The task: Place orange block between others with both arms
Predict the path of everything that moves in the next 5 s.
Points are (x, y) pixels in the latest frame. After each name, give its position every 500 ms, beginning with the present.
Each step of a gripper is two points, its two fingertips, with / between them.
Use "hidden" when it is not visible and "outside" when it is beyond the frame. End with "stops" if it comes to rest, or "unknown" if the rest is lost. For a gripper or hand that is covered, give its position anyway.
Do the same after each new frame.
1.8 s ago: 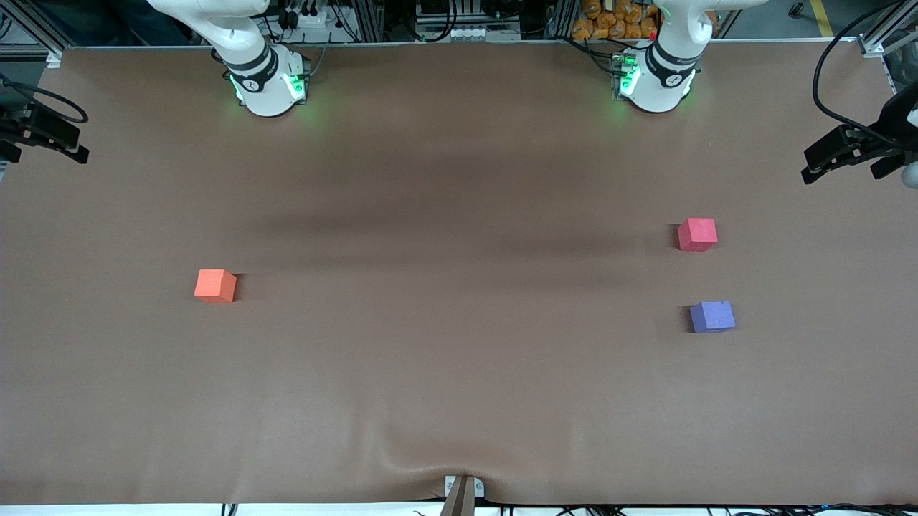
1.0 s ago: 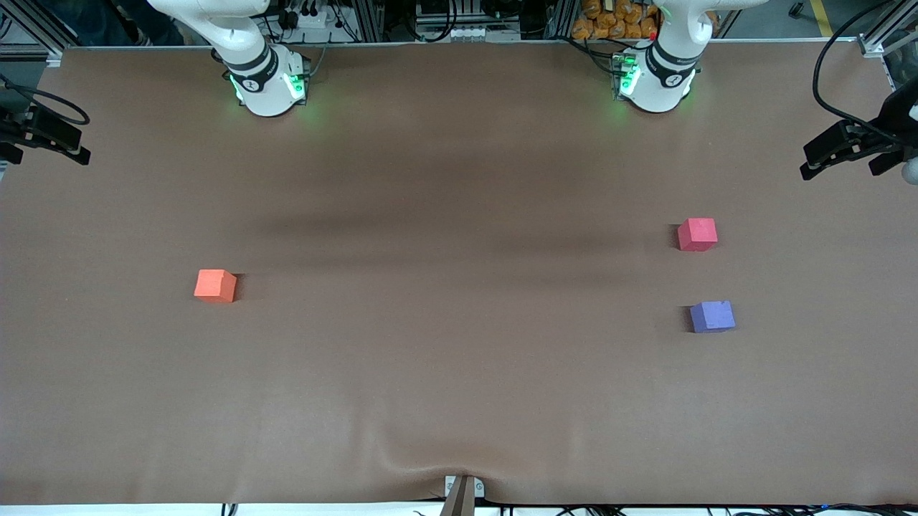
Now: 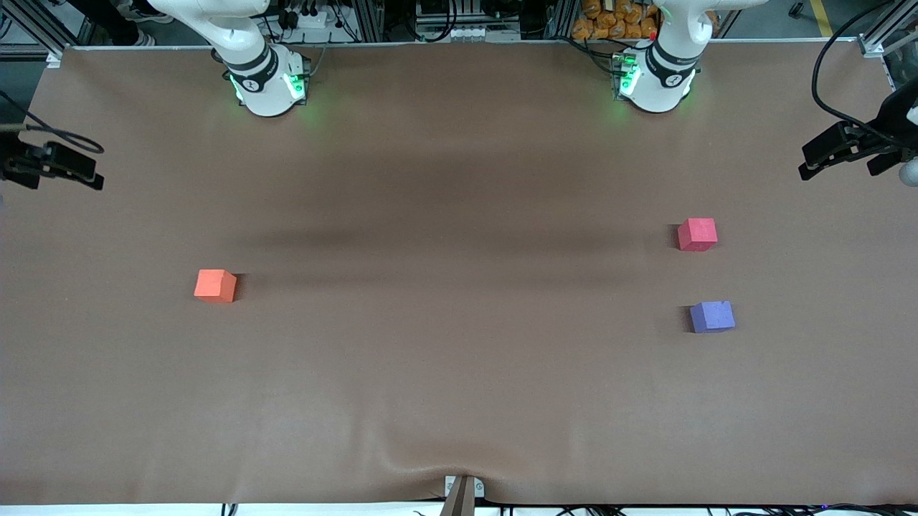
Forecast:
orange block: (215, 285) (215, 285) (215, 285) (215, 285) (215, 285) (215, 285) (215, 285) (215, 285) (211, 287) (242, 292) (342, 283)
robot's left gripper: (804, 175)/(867, 170) (813, 174)/(877, 170) (816, 178)/(880, 174) (811, 188)/(874, 184) (812, 189)/(875, 185) (813, 189)/(876, 185) (814, 189)/(877, 185) (813, 190)/(876, 186) (822, 191)/(885, 186) (845, 191)/(906, 183) (842, 193)/(903, 185)
robot's right gripper: (41, 183)/(100, 184) (69, 234)/(120, 237) (118, 270)/(162, 271) (159, 283)/(198, 284) (180, 290)/(217, 289) (188, 286)/(225, 286) (193, 287)/(227, 287) (201, 288)/(222, 288) (198, 288)/(218, 287) (212, 299)/(234, 294) (327, 288)/(349, 278)

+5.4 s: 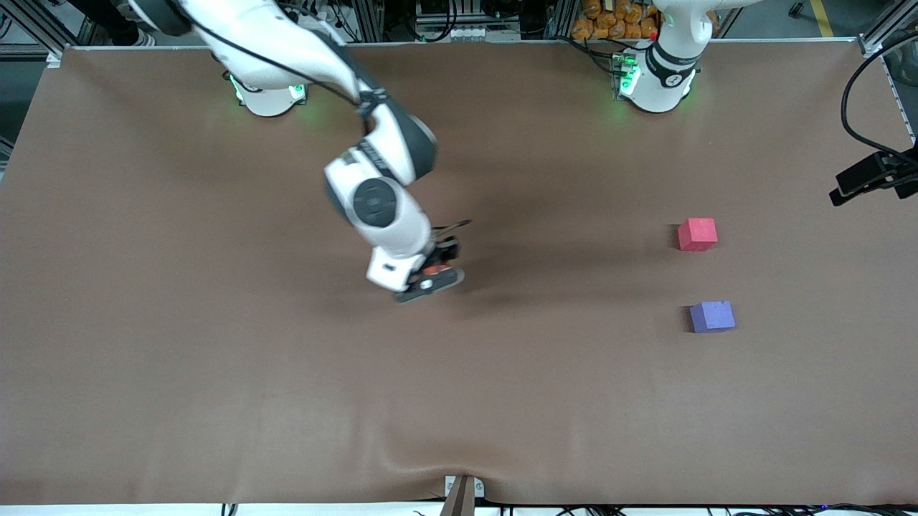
orange block: (438, 264) (469, 257) (492, 247) stops
robot's left gripper: (836, 201)/(896, 193) (840, 200)/(901, 195) (845, 196)/(906, 193) (846, 196)/(907, 192) (845, 196)/(907, 192) (843, 197)/(904, 193) (811, 199)/(870, 199) (711, 222)/(765, 219) (522, 245)/(568, 239) (458, 251)/(497, 253) (466, 247)/(502, 249)
robot's right gripper: (424, 272)/(445, 264) (460, 266)/(481, 260) (481, 248)/(502, 248) (475, 251)/(500, 253) (467, 258)/(505, 261) (440, 281)/(479, 288) (397, 300)/(438, 306) (340, 317)/(385, 318) (268, 317)/(315, 313) (178, 289)/(227, 283) (113, 254)/(164, 246)

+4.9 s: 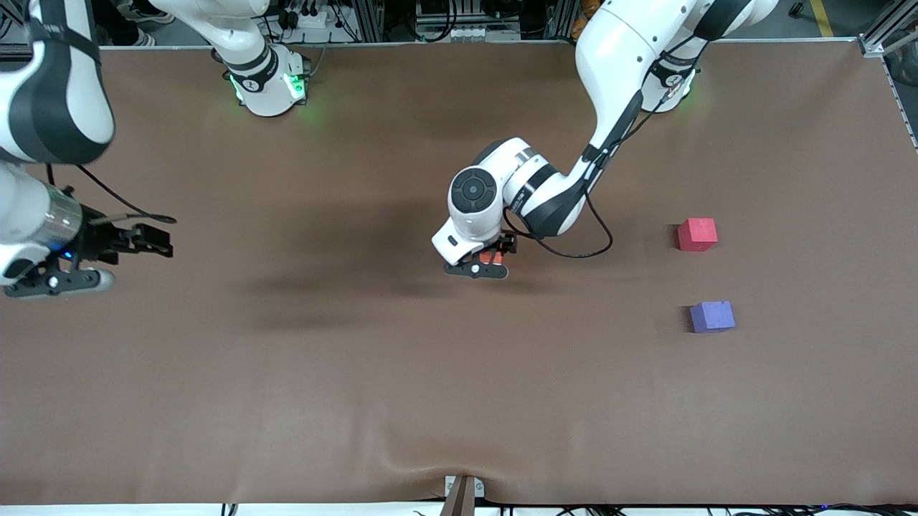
orange block: (489, 252) (490, 252) (492, 252) hidden (687, 258) (704, 263) (708, 269) stops
robot's left gripper: (463, 248)/(500, 250) (474, 244)/(508, 247) (481, 249)/(502, 250) (557, 269)/(580, 267) (676, 249)/(699, 248) (697, 255)/(718, 254) (699, 262)/(720, 261) (697, 266)/(717, 265) (694, 269)/(714, 268) (695, 270)/(715, 269) (691, 274)/(725, 271)
robot's right gripper: (119, 259)/(169, 252) (89, 225)/(145, 217) (76, 215)/(133, 207) (76, 215)/(133, 207) (76, 215)/(134, 207) (76, 215)/(134, 208) (76, 215)/(133, 208) (76, 216)/(133, 208) (59, 211)/(117, 205) (37, 187)/(94, 184) (43, 182)/(100, 183)

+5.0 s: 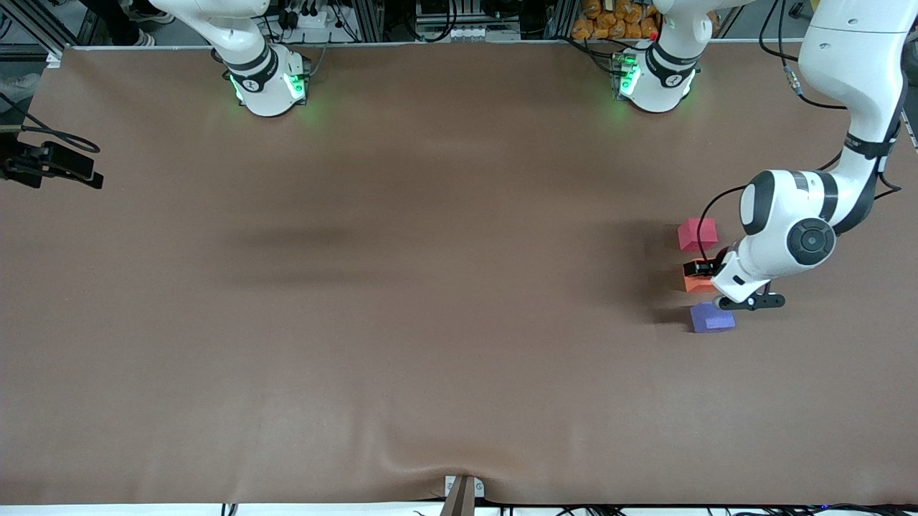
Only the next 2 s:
robot's left gripper: (691, 273)/(725, 271) (729, 276)/(775, 272) (793, 261)/(852, 253) (777, 216)/(837, 212) (769, 191)/(828, 186)

